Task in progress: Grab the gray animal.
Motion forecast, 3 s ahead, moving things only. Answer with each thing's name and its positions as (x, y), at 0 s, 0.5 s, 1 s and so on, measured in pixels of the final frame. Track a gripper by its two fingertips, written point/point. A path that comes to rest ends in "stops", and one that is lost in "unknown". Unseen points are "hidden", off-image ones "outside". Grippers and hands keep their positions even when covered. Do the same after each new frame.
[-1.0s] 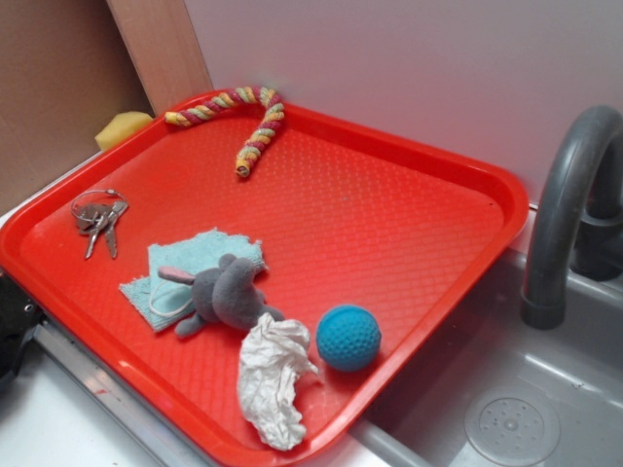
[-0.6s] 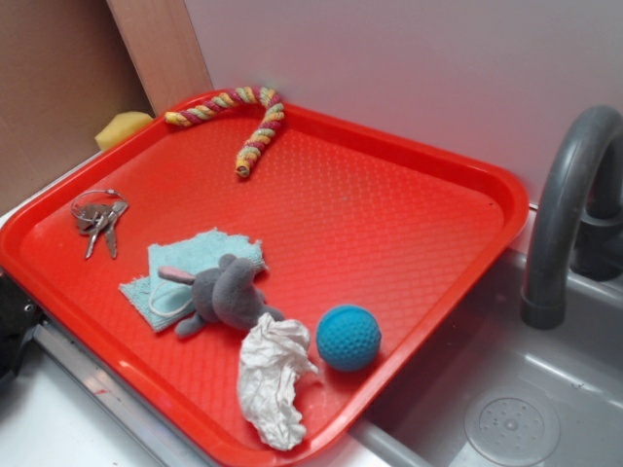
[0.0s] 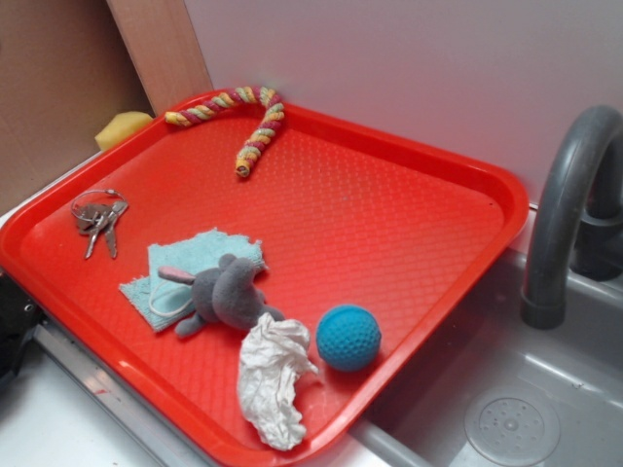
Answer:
gray plush animal: (223, 295) (223, 295) (223, 295) (230, 294) (186, 235) (128, 162) (70, 90)
robot's right gripper: outside (170, 85)/(155, 137) (213, 183)/(151, 235) (265, 274)/(200, 315) (285, 296)/(237, 332) (182, 183)/(161, 218) (58, 91)/(65, 117)

